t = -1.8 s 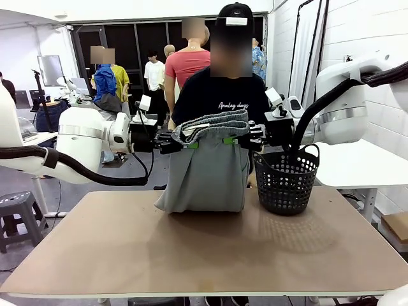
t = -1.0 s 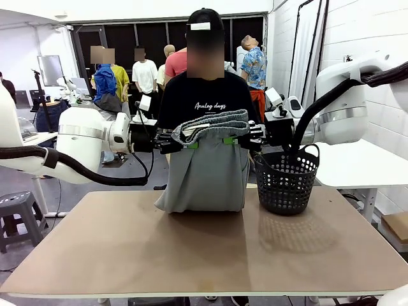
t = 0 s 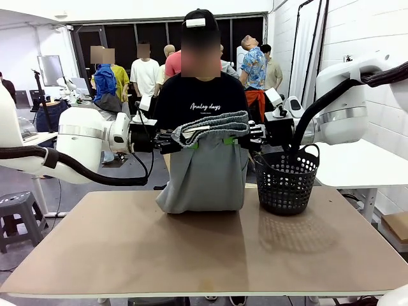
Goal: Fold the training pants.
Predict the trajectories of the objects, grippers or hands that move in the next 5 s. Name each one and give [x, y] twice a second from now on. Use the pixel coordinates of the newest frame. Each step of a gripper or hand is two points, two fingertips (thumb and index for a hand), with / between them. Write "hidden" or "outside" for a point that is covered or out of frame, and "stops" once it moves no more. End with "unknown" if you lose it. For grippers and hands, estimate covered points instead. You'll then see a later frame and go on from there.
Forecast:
hand on the left: [182, 177]/[180, 186] [182, 175]/[180, 185] [181, 176]/[179, 186] [182, 171]/[180, 181] [185, 150]/[186, 157] [185, 126]/[187, 131] [183, 126]/[184, 130] [190, 131]/[192, 135] [195, 128]/[198, 133] [198, 118]/[202, 124] [197, 107]/[203, 115]
hand on the right: [231, 176]/[233, 185] [231, 175]/[233, 184] [232, 175]/[234, 184] [233, 171]/[233, 179] [232, 153]/[230, 160] [231, 134]/[227, 138] [232, 129]/[228, 134] [237, 130]/[233, 134] [241, 127]/[236, 131] [242, 117]/[237, 122] [242, 106]/[236, 113]

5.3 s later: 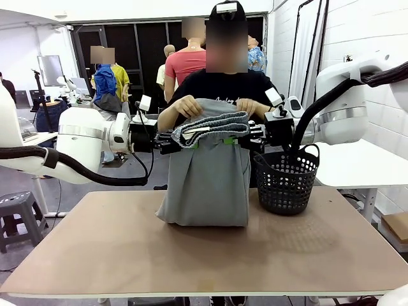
gray training pants: [208, 166] [208, 166] [210, 171] [209, 174] [209, 177] stops
hand on the left: [197, 105]/[203, 113] [190, 103]/[195, 110] [185, 101]/[184, 113] [194, 104]/[198, 109] [203, 108]/[212, 105] [211, 111]/[223, 105] [216, 113]/[219, 119] [219, 114]/[220, 126] [220, 113]/[224, 125] stops
hand on the right: [242, 105]/[237, 113] [234, 102]/[228, 110] [231, 101]/[231, 113] [228, 105]/[228, 118] [225, 110]/[226, 124] [223, 113]/[223, 128] [225, 113]/[222, 129] [229, 109]/[225, 112] [240, 114]/[238, 106] [257, 147]/[259, 153] [258, 159]/[260, 170]

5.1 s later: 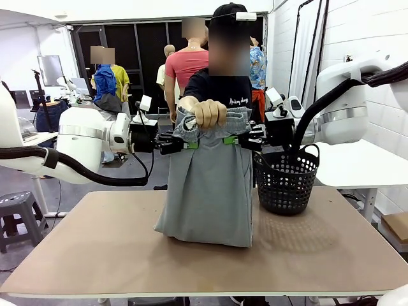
hand on the left: [220, 113]/[224, 126] [221, 113]/[225, 125] [224, 113]/[227, 125] [224, 112]/[227, 124] [224, 111]/[227, 122] [224, 111]/[227, 122] [226, 111]/[228, 122] [228, 112]/[231, 123] [230, 113]/[233, 125] stops
hand on the right: [257, 161]/[259, 171] [257, 163]/[259, 173] [255, 170]/[257, 181] [253, 176]/[255, 186] [252, 176]/[254, 187] [252, 176]/[254, 187] [252, 176]/[254, 187] [252, 176]/[254, 187] [252, 176]/[254, 187] outside outside
robot's left gripper: [199, 144]/[199, 144] [199, 145]/[199, 144] [198, 148]/[199, 142] [194, 151]/[196, 140] [192, 153]/[195, 141] [185, 155]/[187, 144] [183, 153]/[180, 141] [185, 150]/[181, 139] [188, 152]/[187, 140] [189, 158]/[193, 145] [189, 158]/[193, 145]
robot's right gripper: [223, 139]/[223, 140] [223, 139]/[223, 140] [225, 135]/[227, 144] [229, 133]/[232, 146] [231, 133]/[234, 146] [238, 136]/[240, 148] [247, 130]/[243, 144] [242, 133]/[238, 146] [240, 137]/[241, 148] [239, 138]/[241, 149] [239, 143]/[241, 155]

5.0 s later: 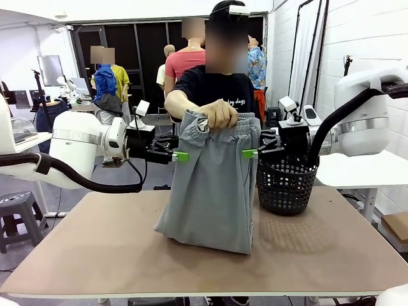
robot's left gripper: [189, 158]/[193, 145] [187, 157]/[190, 146] [187, 160]/[190, 150] [185, 155]/[184, 145] [191, 153]/[194, 143] [196, 156]/[200, 148] [206, 159]/[209, 151] [210, 150]/[211, 146] [212, 151]/[212, 150] [210, 154]/[210, 153] [207, 153]/[207, 153]
robot's right gripper: [239, 143]/[241, 155] [235, 150]/[233, 162] [235, 145]/[232, 157] [232, 144]/[228, 155] [226, 139]/[224, 150] [224, 140]/[222, 150] [225, 139]/[224, 149] [228, 141]/[227, 148] [225, 143]/[225, 146] [225, 148]/[225, 149] [223, 147]/[223, 148]

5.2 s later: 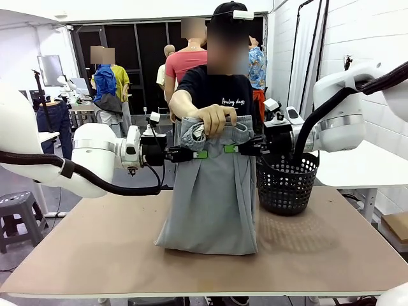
gray training pants: [212, 188] [212, 188] [212, 188] [212, 188] [212, 188] [212, 188] [212, 188] [212, 188] [210, 184] [208, 180] [206, 179]
black perforated basket: [286, 181] [286, 181] [286, 181] [286, 181] [286, 181] [286, 181] [286, 181] [286, 181] [284, 167] [282, 152] [288, 139]
hand on the left: [228, 117]/[235, 125] [239, 107]/[246, 109] [241, 118]/[248, 118] [217, 160]/[221, 170] [205, 170]/[207, 181] [195, 178]/[195, 189] [194, 179]/[195, 189] [210, 181]/[216, 190] [230, 168]/[238, 176] [251, 155]/[260, 162] [277, 141]/[287, 146]
hand on the right: outside outside outside outside outside outside outside [282, 157]/[291, 164] [281, 147]/[290, 153] [281, 137]/[290, 142] [285, 127]/[295, 132]
robot's left gripper: [208, 154]/[208, 153] [208, 154]/[208, 153] [208, 154]/[208, 153] [208, 154]/[208, 153] [208, 154]/[208, 153] [208, 154]/[208, 153] [208, 154]/[208, 153] [208, 154]/[208, 153] [207, 153]/[207, 152] [201, 136]/[201, 136] [198, 125]/[198, 125]
robot's right gripper: [224, 148]/[224, 149] [224, 148]/[224, 149] [224, 148]/[224, 149] [224, 148]/[224, 149] [224, 148]/[224, 149] [224, 148]/[224, 149] [224, 148]/[224, 149] [224, 148]/[224, 149] [223, 147]/[223, 148] [217, 134]/[217, 134] [214, 122]/[214, 123]

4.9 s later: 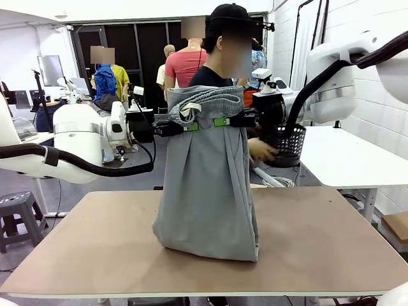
gray training pants: [206, 177] [205, 183] [203, 176] [201, 149] [203, 146] [204, 162] [203, 172] [202, 193] [201, 199] [201, 203] [200, 214]
black perforated basket: [281, 141] [313, 136] [327, 144] stops
hand on the left: [268, 145]/[278, 151] [305, 128]/[319, 131] [312, 137]/[328, 143] [289, 172]/[293, 180] [262, 193]/[260, 205] [267, 194]/[265, 206] [266, 194]/[263, 207] [268, 193]/[266, 205] stops
hand on the right: [280, 129]/[289, 133] [301, 124]/[313, 128] [303, 128]/[315, 132] [290, 133]/[293, 138] outside outside outside outside [268, 78]/[272, 73] [277, 115]/[283, 119] [272, 160]/[277, 166]
robot's left gripper: [198, 125]/[198, 124] [199, 128]/[199, 128] [196, 121]/[195, 121] [195, 95]/[194, 95] [198, 101]/[197, 101] [197, 117]/[196, 117] [195, 138]/[194, 138] [192, 170]/[192, 170] [192, 175]/[192, 176] [192, 183]/[192, 184] [191, 199]/[190, 200]
robot's right gripper: [213, 122]/[214, 122] [215, 125]/[215, 125] [211, 118]/[211, 118] [207, 95]/[207, 96] [209, 103]/[209, 104] [210, 119]/[211, 119] [211, 135]/[212, 135] [212, 164]/[212, 164] [210, 170]/[210, 170] [210, 176]/[210, 175] [210, 193]/[210, 192]

